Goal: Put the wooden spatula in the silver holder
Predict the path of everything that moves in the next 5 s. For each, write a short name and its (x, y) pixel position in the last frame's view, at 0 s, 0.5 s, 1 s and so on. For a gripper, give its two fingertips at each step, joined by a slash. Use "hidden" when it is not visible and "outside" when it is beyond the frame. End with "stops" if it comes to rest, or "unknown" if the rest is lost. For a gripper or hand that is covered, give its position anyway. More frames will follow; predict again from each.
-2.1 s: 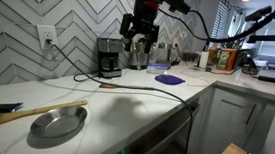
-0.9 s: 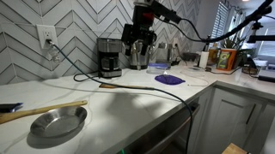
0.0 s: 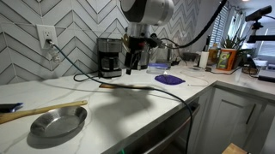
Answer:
wooden spatula: (124, 87) (124, 87) (124, 87) (124, 87) (124, 86) (122, 79) (123, 41) (137, 16) (144, 10) (145, 10) (148, 12)
gripper: (135, 69)/(128, 74) (130, 75)/(126, 81) (125, 80)/(121, 87) (124, 84)/(122, 89) (123, 85)/(122, 87) (120, 78)/(119, 80) (119, 40)/(118, 40) (141, 10)/(140, 9) (142, 9)/(141, 8) (146, 11)/(144, 10) (147, 3)/(145, 3)

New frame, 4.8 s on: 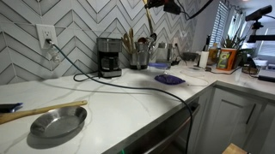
wooden spatula: (147, 11) (149, 13) (149, 21) (147, 31) (146, 36) (146, 42) (146, 45) (146, 49) stops
gripper: (148, 8)/(145, 8) (149, 5)/(146, 5) (150, 23)/(148, 23) (148, 29)/(146, 29) (147, 34)/(145, 33) (147, 39)/(145, 39) (147, 41)/(143, 41) (150, 31)/(141, 31) (155, 28)/(146, 27) (161, 34)/(152, 33) (161, 23)/(153, 19)

